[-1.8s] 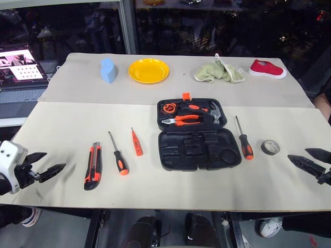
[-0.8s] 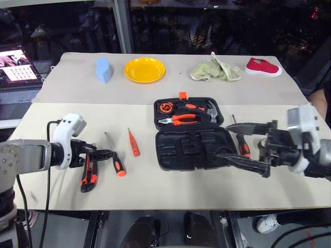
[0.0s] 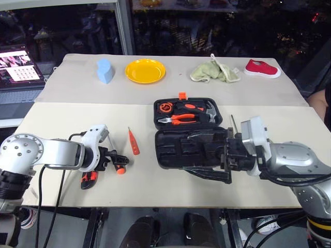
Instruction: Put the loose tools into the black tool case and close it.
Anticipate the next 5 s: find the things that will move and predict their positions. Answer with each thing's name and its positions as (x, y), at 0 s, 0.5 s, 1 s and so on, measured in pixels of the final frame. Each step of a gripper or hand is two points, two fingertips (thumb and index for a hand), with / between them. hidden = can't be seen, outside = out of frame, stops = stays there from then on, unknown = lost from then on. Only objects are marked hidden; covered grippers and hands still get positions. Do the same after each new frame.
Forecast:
black and orange screwdriver: (116, 157) (126, 152) (113, 142) (145, 128) (178, 130) (186, 134) stops
black and orange screwdriver: (240, 140) (245, 142) (242, 141) (244, 141) (245, 140) stops
left gripper: (120, 157)/(129, 161) (126, 151)/(129, 154) (115, 140)/(117, 143) (143, 128)/(143, 132) (175, 130)/(173, 134) (184, 132)/(181, 137) (182, 127)/(179, 132) (180, 118)/(179, 122) (185, 118)/(184, 121) (186, 121)/(185, 124) (185, 127)/(183, 130)
right gripper: (187, 137)/(183, 168) (187, 133)/(181, 164) (198, 131)/(190, 159) (217, 130)/(205, 155) (235, 132)/(218, 151) (243, 132)/(223, 149) (244, 131)/(224, 149) (244, 131)/(225, 148) (247, 131)/(228, 148) (249, 131)/(230, 147) (251, 131)/(232, 147)
human hand on the right: outside outside outside outside outside outside outside outside (42, 87)/(48, 80) (42, 85)/(47, 78) (45, 80)/(49, 74)

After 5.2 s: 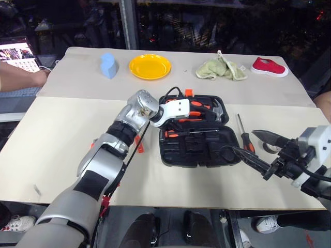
black and orange screwdriver: (187, 133) (188, 134) (188, 134) (185, 135) (183, 135) (182, 135) (180, 134) stops
black and orange screwdriver: (246, 139) (247, 141) (245, 141) (242, 140) (240, 139) (239, 138) (235, 134) (233, 109) (204, 129) (201, 135) (200, 138)
orange voltage tester pen: (138, 140) (140, 141) (140, 141) (138, 141) (135, 142) (133, 143) (131, 144) stops
black and orange utility knife: (94, 163) (96, 162) (96, 162) (94, 165) (92, 168) (89, 169) (88, 170) (86, 171) stops
left gripper: (184, 130)/(183, 132) (187, 132)/(186, 135) (189, 133)/(188, 137) (127, 134)/(128, 151) (128, 136)/(129, 159) (130, 128)/(133, 152) (133, 124)/(136, 148) (137, 124)/(139, 149) stops
right gripper: (251, 132)/(232, 147) (251, 132)/(232, 147) (255, 136)/(234, 150) (303, 163)/(280, 172) (273, 145)/(253, 150) (251, 146)/(234, 149) (246, 143)/(236, 144) (247, 115)/(237, 122) (216, 126)/(215, 137) (210, 130)/(213, 142) (207, 130)/(207, 142)
human hand on the right: (46, 79)/(50, 72) (46, 86)/(51, 79) (45, 84)/(49, 79) (17, 82)/(20, 77) (22, 93)/(26, 97) (37, 95)/(41, 89) (35, 96)/(40, 90) (33, 94)/(37, 89) (32, 92)/(36, 86) stops

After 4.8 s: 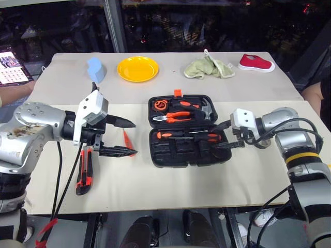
black and orange utility knife: (85, 171) (85, 171) (85, 171) (84, 171) (87, 169) (85, 170) (91, 166) (85, 169) (85, 169) stops
left gripper: (136, 126)/(138, 152) (138, 123)/(140, 149) (139, 123)/(140, 148) (139, 123)/(140, 148) (140, 123)/(141, 149) (139, 131)/(143, 153) (83, 152)/(99, 167) (109, 144)/(120, 149) (126, 136)/(136, 147) (131, 137)/(138, 146) (134, 139)/(137, 144)
right gripper: (210, 130)/(212, 146) (202, 130)/(202, 136) (195, 132)/(195, 134) (191, 134)/(190, 136) (190, 135)/(190, 137) (207, 125)/(205, 134) (195, 122)/(194, 144) (193, 128)/(186, 152) (190, 129)/(180, 151) (192, 129)/(179, 151) (194, 129)/(180, 150)
human hand on the right: (31, 89)/(36, 82) (30, 93)/(35, 86) (21, 85)/(26, 82) (37, 81)/(48, 69) (43, 80)/(52, 71) (40, 78)/(47, 68) (39, 63)/(51, 64) outside outside outside outside
human hand on the left: outside outside outside outside (35, 83)/(40, 85) (33, 84)/(36, 87) (42, 80)/(44, 84) outside outside outside outside

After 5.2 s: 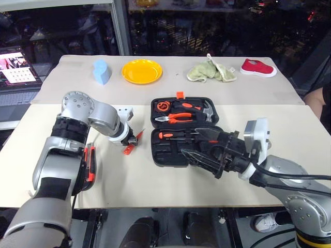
orange voltage tester pen: (133, 143) (129, 142) (135, 135) (152, 138) (169, 140) (176, 142) (178, 143) (176, 143) (178, 143) stops
left gripper: (134, 139)/(137, 143) (129, 141)/(131, 145) (132, 136)/(133, 140) (148, 138)/(148, 142) (164, 139)/(163, 144) (171, 141)/(170, 145) (174, 141)/(172, 147) (168, 128)/(166, 140) (175, 135)/(174, 140) (180, 136)/(179, 138) (181, 138)/(180, 140)
right gripper: (194, 129)/(180, 150) (201, 128)/(186, 148) (207, 128)/(192, 148) (210, 130)/(194, 149) (213, 132)/(197, 150) (214, 132)/(198, 150) (215, 133)/(198, 149) (216, 133)/(199, 149) (222, 137)/(205, 152) (224, 136)/(207, 152) (225, 135)/(207, 150)

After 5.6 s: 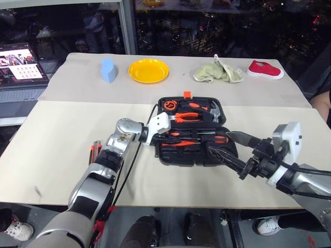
black and orange screwdriver: (186, 134) (187, 135) (187, 136) (183, 135) (178, 135) (178, 135) (178, 135) (180, 135) (180, 133) (181, 133) (183, 133)
black and orange screwdriver: (206, 139) (206, 141) (207, 141) (203, 140) (198, 139) (198, 139) (198, 139) (200, 139) (201, 139) stops
orange voltage tester pen: (179, 144) (180, 145) (180, 146) (177, 145) (172, 145) (172, 145) (172, 145) (173, 144) (174, 143) stops
black and orange utility knife: (94, 164) (96, 165) (97, 165) (92, 168) (85, 172) (85, 171) (85, 170) (98, 164) (168, 147) (186, 154) (188, 156)
left gripper: (182, 140)/(181, 142) (182, 141)/(181, 143) (182, 142)/(180, 144) (156, 144)/(158, 149) (74, 153)/(87, 164) (85, 168)/(94, 173) (89, 168)/(94, 172) (101, 164)/(103, 168) (163, 147)/(162, 155) (177, 150)/(175, 161) (179, 151)/(177, 161)
right gripper: (226, 133)/(208, 147) (226, 132)/(208, 147) (226, 132)/(208, 146) (218, 130)/(202, 147) (186, 134)/(183, 159) (179, 140)/(175, 163) (183, 138)/(176, 161) (193, 138)/(184, 160) (212, 146)/(201, 167) (221, 154)/(206, 174) (223, 152)/(208, 171)

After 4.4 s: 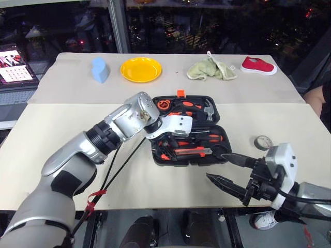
left gripper: (177, 149)/(175, 161) (179, 151)/(177, 161) (178, 150)/(176, 161) (176, 142)/(175, 156) (178, 150)/(177, 155) (179, 155)/(177, 157) (193, 153)/(192, 156) (199, 154)/(198, 157) (183, 138)/(182, 152) (168, 118)/(166, 141) (166, 121)/(167, 147)
right gripper: (221, 155)/(206, 174) (223, 152)/(208, 171) (223, 152)/(207, 170) (222, 153)/(207, 171) (222, 154)/(207, 172) (222, 153)/(207, 170) (222, 153)/(207, 171) (223, 159)/(207, 176) (269, 161)/(248, 172) (291, 141)/(272, 152) (263, 146)/(250, 154)

